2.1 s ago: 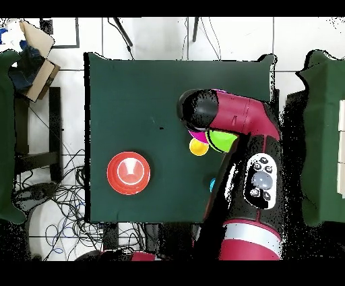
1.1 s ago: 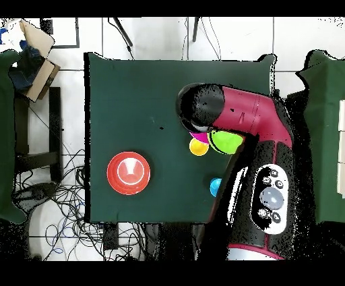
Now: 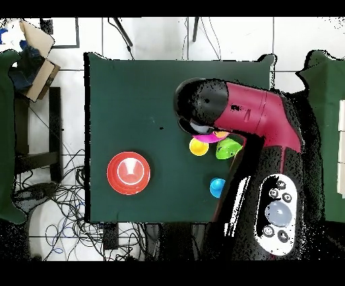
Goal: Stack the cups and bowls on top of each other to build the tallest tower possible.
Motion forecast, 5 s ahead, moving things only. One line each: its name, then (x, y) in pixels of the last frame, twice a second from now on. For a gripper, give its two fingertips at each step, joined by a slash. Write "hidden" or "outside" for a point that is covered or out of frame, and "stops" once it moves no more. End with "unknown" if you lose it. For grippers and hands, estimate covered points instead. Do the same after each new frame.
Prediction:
gripper: (207, 113)/(218, 119) (206, 107)/(218, 114) (203, 101)/(215, 108) (197, 88)/(210, 94) (189, 76)/(202, 82) (190, 67)/(202, 73) (189, 62)/(201, 68) (188, 67)/(199, 72) (188, 68)/(199, 73) (194, 63)/(205, 68) (197, 63)/(208, 68)

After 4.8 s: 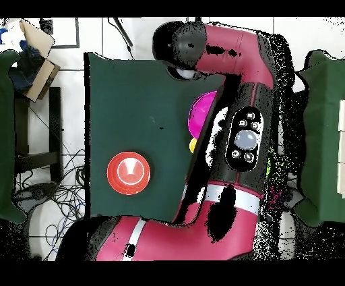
gripper: (196, 60)/(208, 66) (197, 69)/(208, 75) (196, 77)/(207, 82) (196, 77)/(206, 82) (193, 75)/(204, 81) (185, 75)/(196, 81) (177, 78)/(188, 83) (182, 79)/(192, 84) (185, 79)/(195, 84) (185, 76)/(196, 82) (186, 84)/(196, 89)

